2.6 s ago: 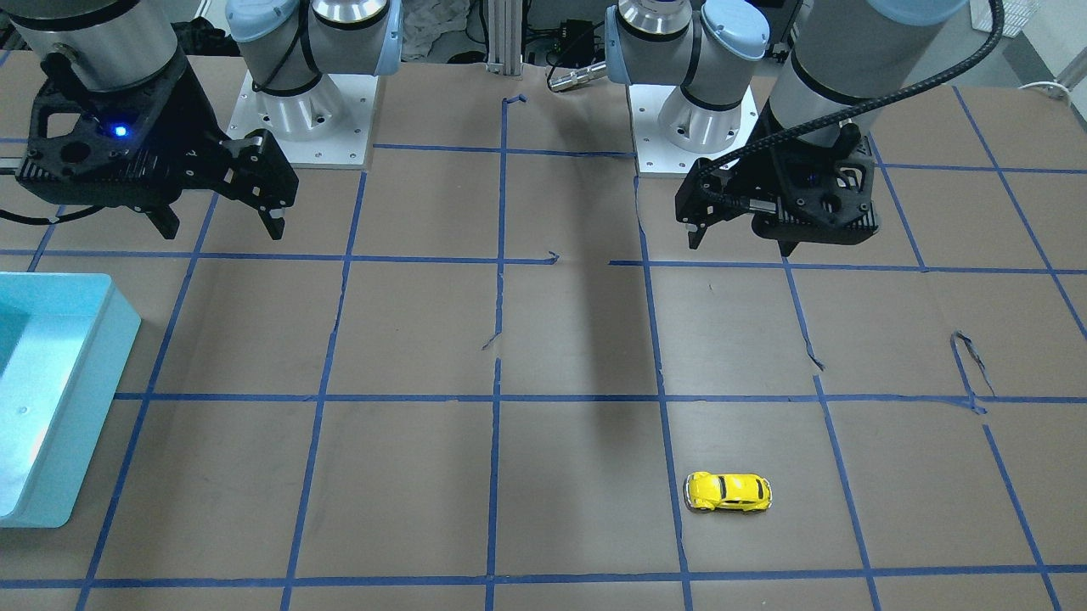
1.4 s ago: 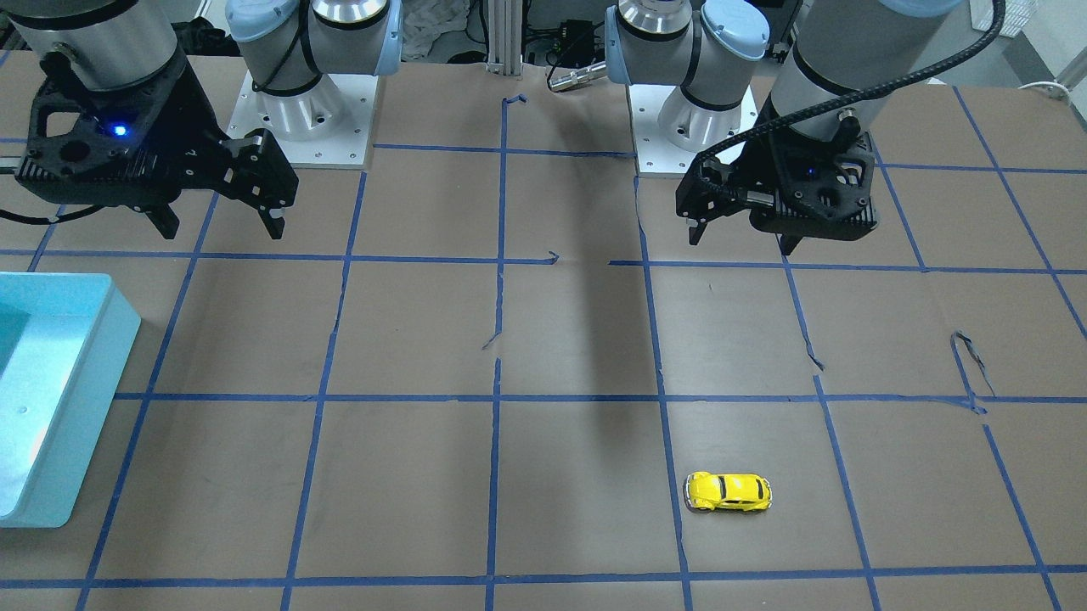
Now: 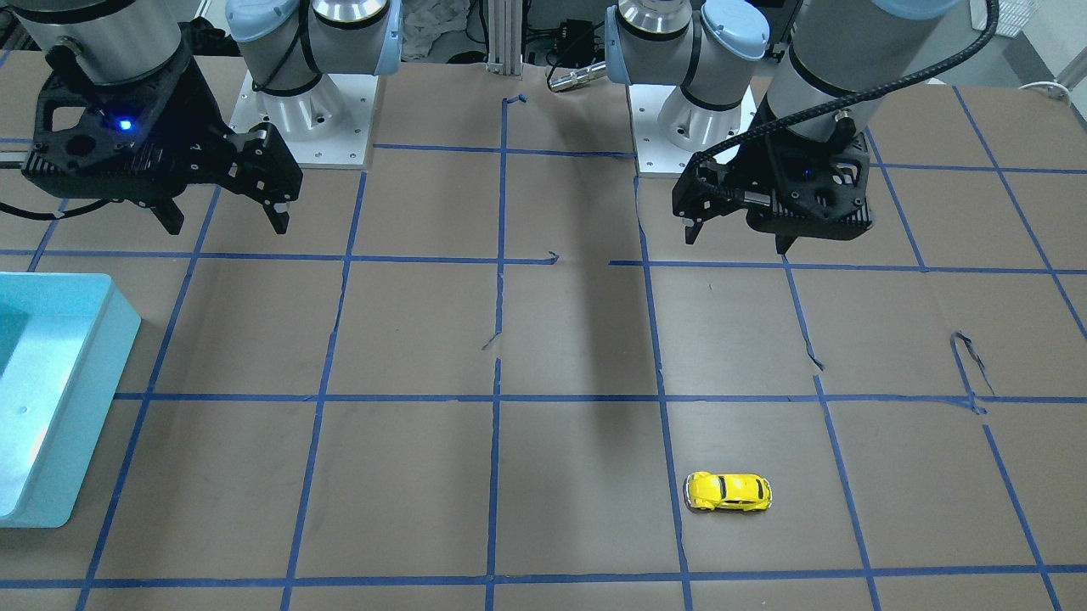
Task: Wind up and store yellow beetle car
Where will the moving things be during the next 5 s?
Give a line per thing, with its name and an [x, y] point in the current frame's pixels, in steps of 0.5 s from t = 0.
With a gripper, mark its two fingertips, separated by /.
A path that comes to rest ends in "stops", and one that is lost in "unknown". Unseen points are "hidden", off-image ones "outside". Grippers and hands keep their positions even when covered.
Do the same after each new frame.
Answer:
robot's left gripper: [773, 247]/[691, 239] [774, 254]/[693, 246] [778, 256]/[698, 257] [771, 267]/[713, 304] [742, 330]/[711, 388] [758, 387]/[739, 452] [749, 422]/[741, 488] [732, 449]/[732, 515] [726, 452]/[726, 517] [724, 450]/[724, 514] [716, 465]/[716, 509]

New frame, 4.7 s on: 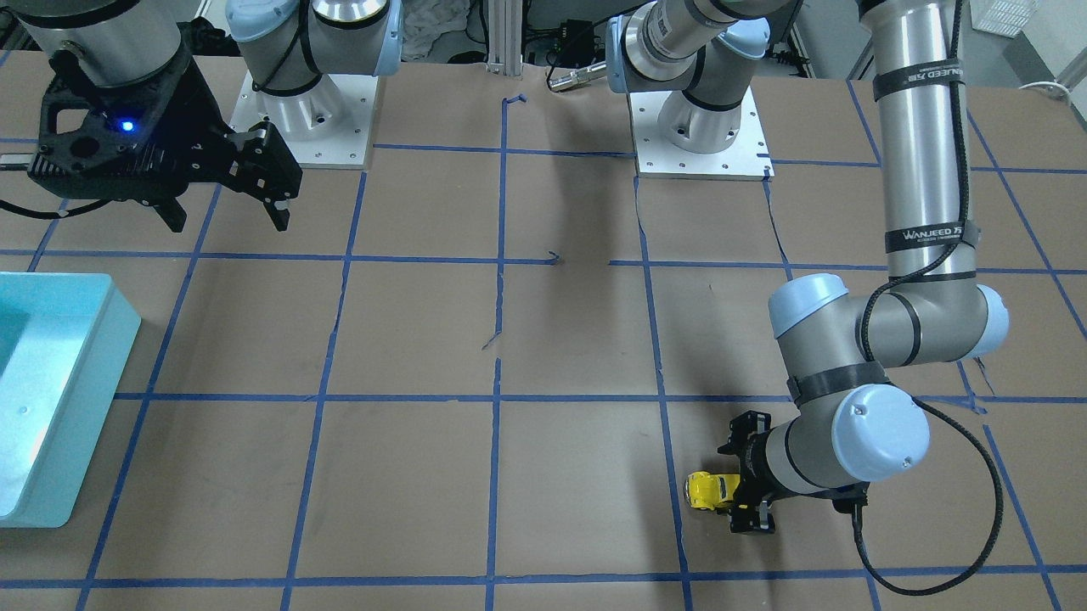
yellow beetle toy car: [729, 492] [717, 493] [705, 494] [685, 485] [662, 472] [659, 475] [664, 479] [678, 482] [691, 485] [704, 486] [714, 485]
robot's left gripper: [723, 451]/[724, 513] [714, 477]/[715, 507] [706, 481]/[709, 511] [669, 468]/[672, 499] [650, 458]/[652, 488] [645, 460]/[647, 491] [651, 463]/[653, 493] [664, 467]/[667, 497] [677, 470]/[680, 501] [695, 472]/[700, 502] [700, 470]/[705, 500]

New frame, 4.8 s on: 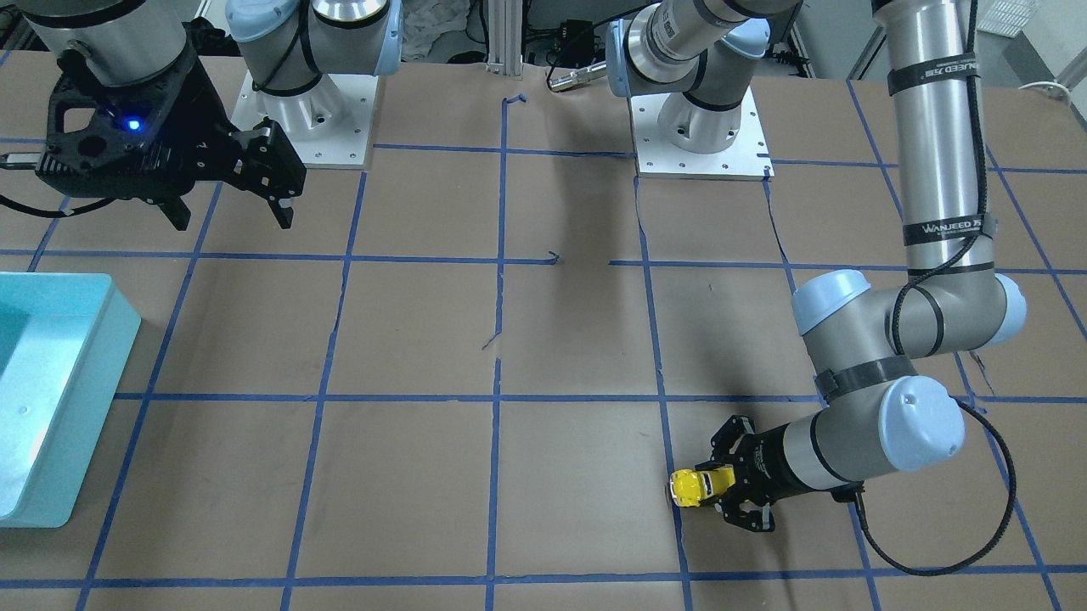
yellow beetle toy car: [712, 485] [716, 484] [728, 483] [740, 482] [743, 482] [746, 482] [699, 482] [605, 483] [512, 484] [441, 484] [376, 485]
robot's left gripper: [699, 471]/[704, 501] [702, 470]/[707, 500] [713, 469]/[719, 499] [728, 468]/[733, 498] [731, 465]/[734, 494] [736, 466]/[739, 495] [739, 460]/[745, 510] [755, 443]/[753, 504] [842, 382]/[806, 437] [913, 282]/[845, 316] [891, 257]/[806, 262]

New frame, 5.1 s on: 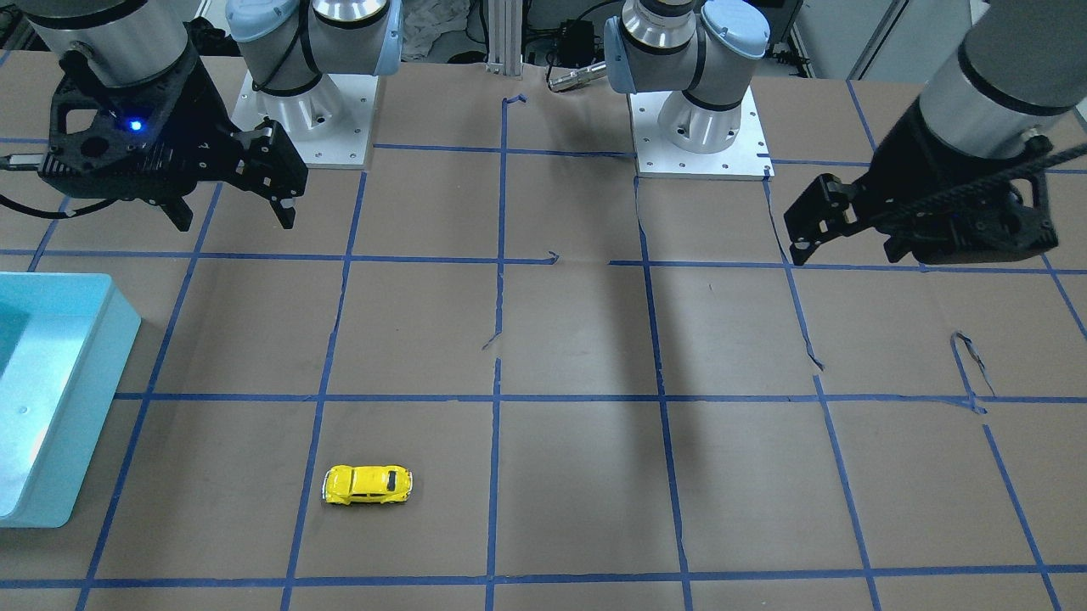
yellow beetle toy car: [367, 485] [367, 485] [367, 485] [367, 485] [367, 485] [367, 485] [367, 485] [367, 485] [367, 485] [367, 485] [338, 484]
robot's left gripper: [876, 254]/[791, 257] [802, 235]/[715, 228] [790, 215]/[706, 209] [792, 215]/[709, 210] [791, 220]/[709, 215] [789, 224]/[707, 219] stops
robot's right gripper: [286, 221]/[191, 223] [283, 226]/[187, 231] [312, 315]/[228, 343] [376, 332]/[310, 370] [411, 328]/[352, 363] [373, 360]/[333, 413] [361, 414]/[354, 477] [355, 439]/[354, 503] [363, 437]/[355, 501] [368, 441]/[362, 500] [366, 460]/[363, 489]

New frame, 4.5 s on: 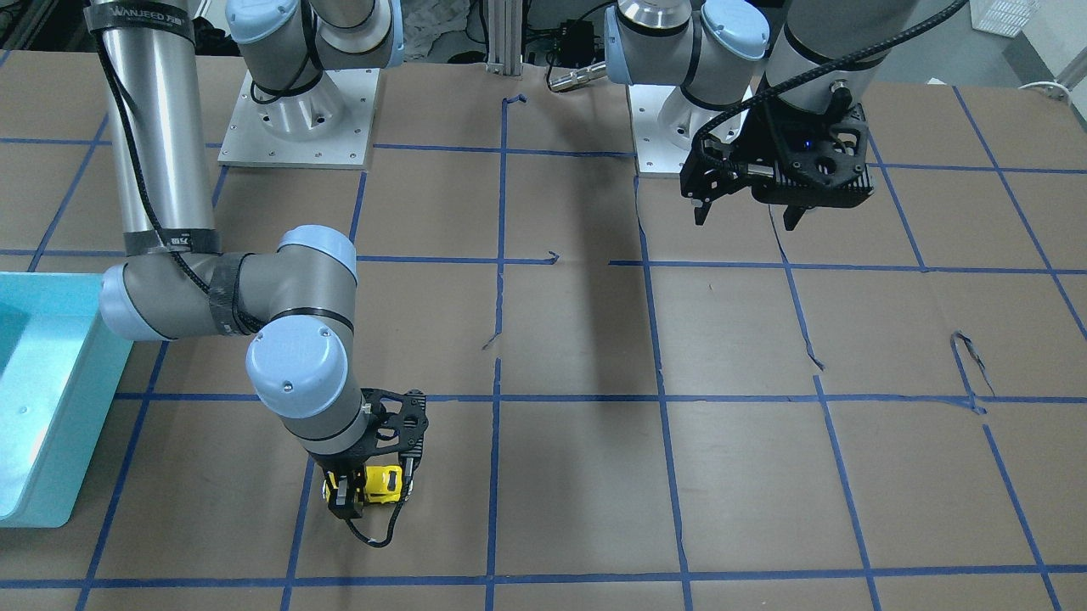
yellow beetle toy car: [367, 485] [337, 484] [306, 482] [127, 468] [50, 445] [30, 419] [16, 400] stops
robot's right gripper: [368, 442]/[362, 500] [366, 460]/[363, 489] [321, 464]/[314, 496] [122, 450]/[101, 484] outside outside [12, 381]/outside [3, 358]/outside outside [62, 214]/outside [222, 209]/[123, 233]

